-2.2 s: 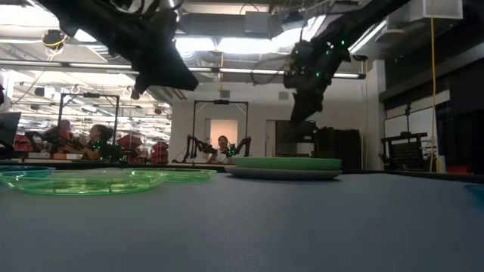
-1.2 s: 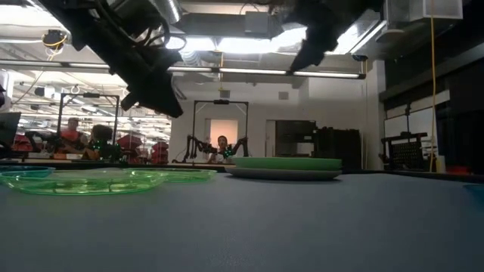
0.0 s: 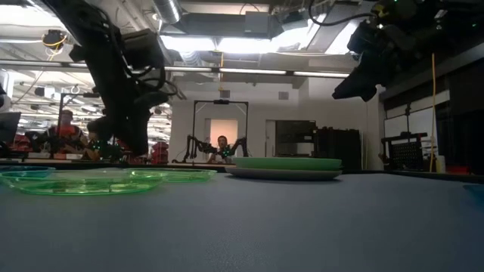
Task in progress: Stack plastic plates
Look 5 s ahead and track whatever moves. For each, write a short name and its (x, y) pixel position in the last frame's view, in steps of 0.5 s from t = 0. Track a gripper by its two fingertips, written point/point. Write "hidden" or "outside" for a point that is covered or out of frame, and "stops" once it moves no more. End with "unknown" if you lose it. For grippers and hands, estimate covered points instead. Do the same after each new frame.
translucent green plate: (169, 175) (169, 175) (171, 175) (171, 172) (171, 169) (175, 166) (193, 160) (211, 154) (240, 119) (260, 107) (280, 95)
robot's left gripper: (143, 155)/(146, 153) (138, 168)/(142, 167) (138, 169)/(142, 167) (134, 176)/(139, 175) (134, 177)/(138, 176) (137, 177)/(140, 176) (151, 173)/(151, 173) (180, 157)/(180, 157) (212, 126)/(212, 126) (233, 93)/(233, 93) (250, 91)/(250, 91)

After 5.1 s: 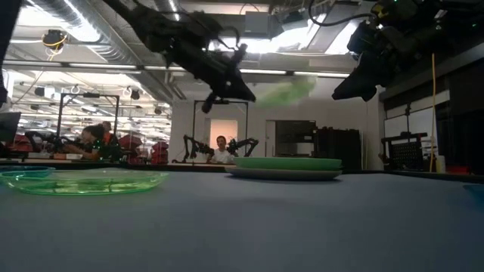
translucent green plate: (284, 93) (293, 130) (289, 146) (284, 152) (284, 152) hidden hidden hidden hidden hidden hidden
robot's left gripper: (255, 99)/(255, 99) (264, 136)/(264, 136) (257, 148)/(257, 148) (253, 152)/(253, 152) (253, 153)/(253, 153) (251, 154)/(256, 151) (254, 154)/(260, 151) (260, 126)/(266, 122) (258, 96)/(262, 92) (254, 95)/(256, 90) (256, 85)/(257, 78)
robot's right gripper: (336, 92)/(334, 96) (336, 92)/(334, 96) (336, 92)/(334, 96) (336, 92)/(334, 96) (336, 92)/(334, 96) (336, 92)/(334, 96) (341, 98)/(339, 102) (344, 98)/(342, 103) (353, 86)/(348, 93) (411, 77)/(399, 87) (449, 123)/(439, 131)

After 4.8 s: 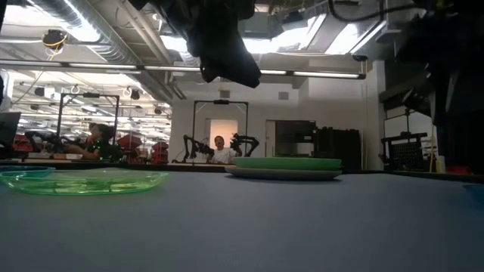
translucent blue plate: (478, 193) (478, 193) (478, 193) (478, 193) (478, 193) (478, 193) (475, 194) (467, 192) (444, 180) (350, 144) (277, 117)
robot's left gripper: (256, 86)/(257, 79) (256, 85)/(257, 79) (256, 85)/(257, 79) (256, 85)/(257, 79) (256, 85)/(257, 79) (256, 86)/(257, 79) (256, 85)/(257, 78) (237, 71)/(236, 64) (188, 50)/(184, 44) (148, 93)/(146, 88) (151, 99)/(148, 94)
robot's right gripper: (449, 117)/(438, 125) (466, 138)/(454, 146) (474, 168)/(460, 174) outside/(470, 196) outside outside/(479, 208) outside (477, 203)/(477, 203) (425, 168)/(425, 168) (335, 128)/(335, 128) (287, 106)/(287, 106)

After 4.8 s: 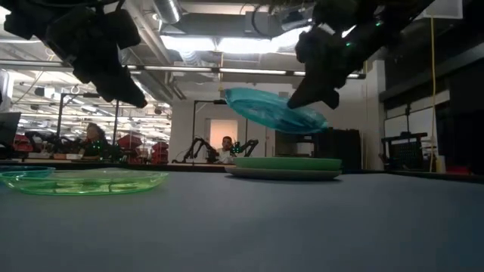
translucent blue plate: (275, 110) (279, 128) (283, 147) (283, 153) (285, 156) (287, 159) hidden hidden hidden hidden hidden
robot's left gripper: (146, 104)/(144, 99) (151, 99)/(149, 93) (151, 99)/(149, 93) (151, 99)/(149, 93) (151, 99)/(149, 93) (151, 99)/(149, 93) (151, 99)/(149, 93) (150, 99)/(149, 93) (163, 90)/(162, 83) (173, 77)/(173, 69) (150, 80)/(150, 74)
robot's right gripper: (289, 105)/(289, 105) (296, 114)/(296, 114) (305, 142)/(305, 142) (305, 151)/(305, 151) (304, 150)/(307, 151) (304, 150)/(308, 152) (305, 145)/(309, 147) (304, 123)/(307, 126) (289, 116)/(291, 119) (283, 109)/(284, 113) (282, 108)/(284, 112)

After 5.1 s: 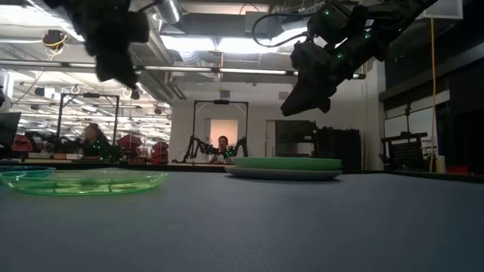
translucent blue plate: (18, 174) (18, 174) (18, 174) (18, 174) (18, 174) (18, 174) (17, 173) (15, 172) (11, 173) (6, 172) (18, 156)
translucent green plate: (83, 182) (83, 182) (83, 182) (83, 182) (83, 182) (83, 182) (85, 182) (86, 182) (86, 182) (87, 182) (95, 182)
robot's left gripper: (137, 88)/(138, 82) (91, 117)/(89, 114) (79, 139)/(71, 136) (71, 156)/(60, 154) (61, 169)/(48, 167) (52, 178)/(39, 176) (52, 179)/(39, 176) (46, 178)/(45, 178) (34, 175)/(33, 174) (17, 169)/(17, 169) (41, 153)/(41, 153)

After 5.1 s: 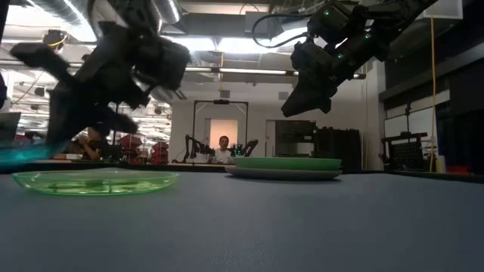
translucent blue plate: (20, 154) (58, 129) (148, 117) (243, 106) (277, 101) (285, 113) (286, 125) (285, 137) (285, 143) (284, 149) (278, 159)
robot's left gripper: (47, 147)/(47, 147) (106, 122)/(106, 122) (172, 122)/(172, 122) (228, 109)/(228, 109) (248, 102)/(248, 102) (258, 116)/(258, 116) (255, 131)/(255, 131) (254, 134)/(254, 134) (254, 155)/(254, 155) stops
robot's right gripper: (283, 109)/(284, 113) (283, 109)/(284, 113) (294, 107)/(295, 110) (305, 89)/(306, 92) (307, 79)/(308, 82) stops

